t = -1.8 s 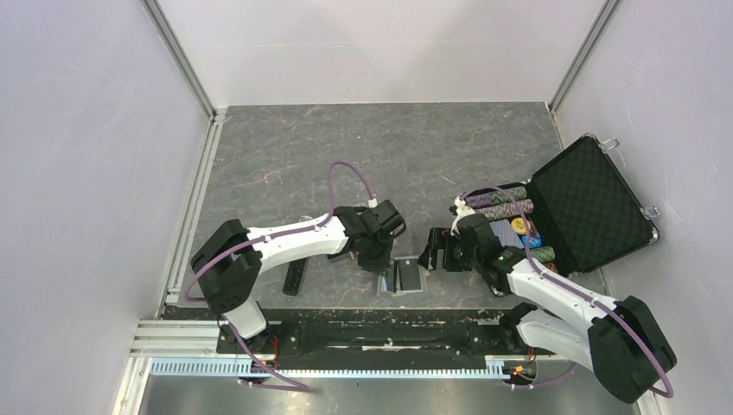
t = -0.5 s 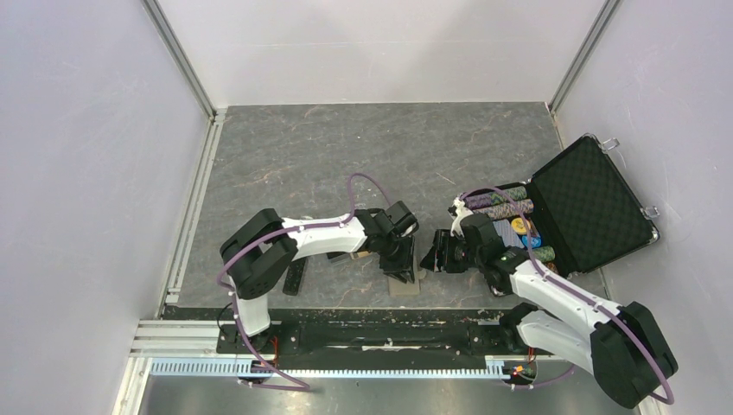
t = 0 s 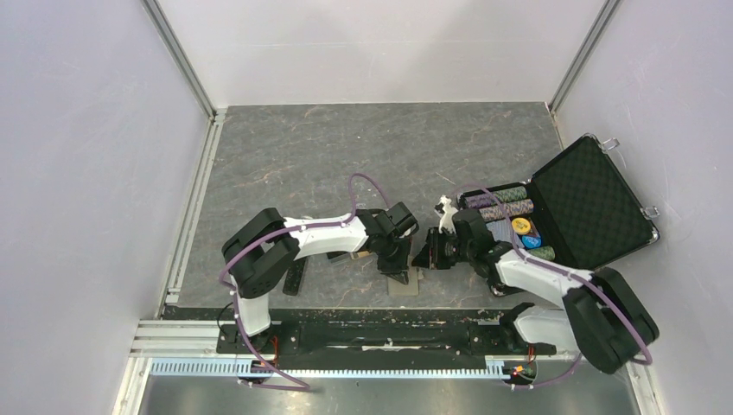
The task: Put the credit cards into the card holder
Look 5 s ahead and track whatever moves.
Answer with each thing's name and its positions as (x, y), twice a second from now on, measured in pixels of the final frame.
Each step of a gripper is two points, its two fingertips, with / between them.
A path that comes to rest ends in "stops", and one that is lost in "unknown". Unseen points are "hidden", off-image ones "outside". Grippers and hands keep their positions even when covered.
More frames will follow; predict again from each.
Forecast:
robot's left gripper: (406, 282)/(406, 282) (403, 276)/(409, 277) (401, 277)/(401, 277) (399, 281)/(399, 281) (406, 274)/(416, 275) (411, 274)/(418, 275) (414, 273)/(414, 273) (404, 270)/(404, 270) (399, 271)/(399, 271) stops

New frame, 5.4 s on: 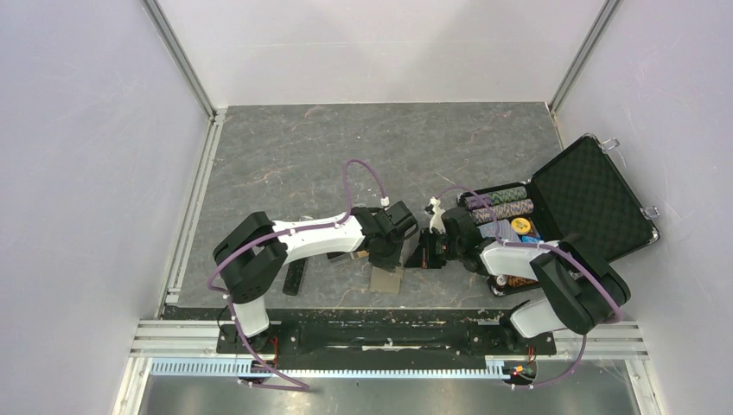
robot's right gripper: (406, 264)/(406, 264) (397, 267)/(397, 267) (395, 266)/(395, 266) (395, 266)/(395, 266) (396, 266)/(396, 266) (396, 267)/(396, 267) (396, 267)/(396, 267) (396, 265)/(396, 265) (393, 268)/(393, 268) (392, 275)/(392, 275) (392, 276)/(392, 276)

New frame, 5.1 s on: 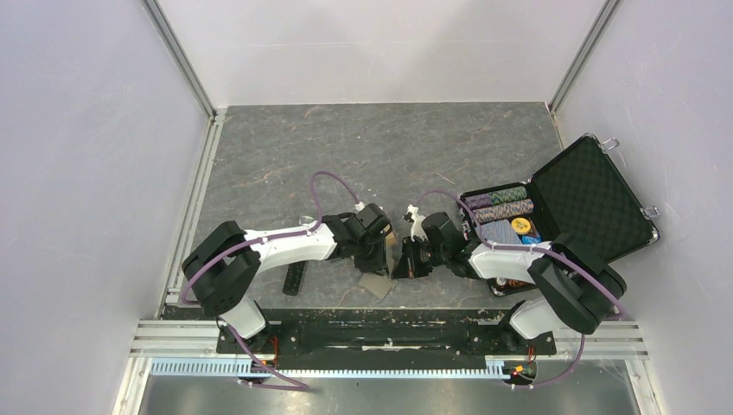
robot's left gripper: (384, 272)/(387, 272) (384, 273)/(384, 273) (382, 274)/(382, 274) (381, 274)/(381, 274) (380, 275)/(380, 275) (375, 247)/(397, 244) (318, 216)/(334, 200) (283, 210)/(308, 199) (272, 203)/(300, 196) (262, 207)/(290, 199) (262, 213)/(291, 209)
robot's right gripper: (392, 276)/(392, 276) (392, 275)/(392, 275) (388, 275)/(388, 275) (385, 275)/(385, 275) (385, 275)/(385, 275) (393, 245)/(408, 241) (422, 225)/(449, 227) (444, 219)/(475, 218) (464, 207)/(498, 206) (479, 220)/(514, 220) (496, 213)/(531, 217)

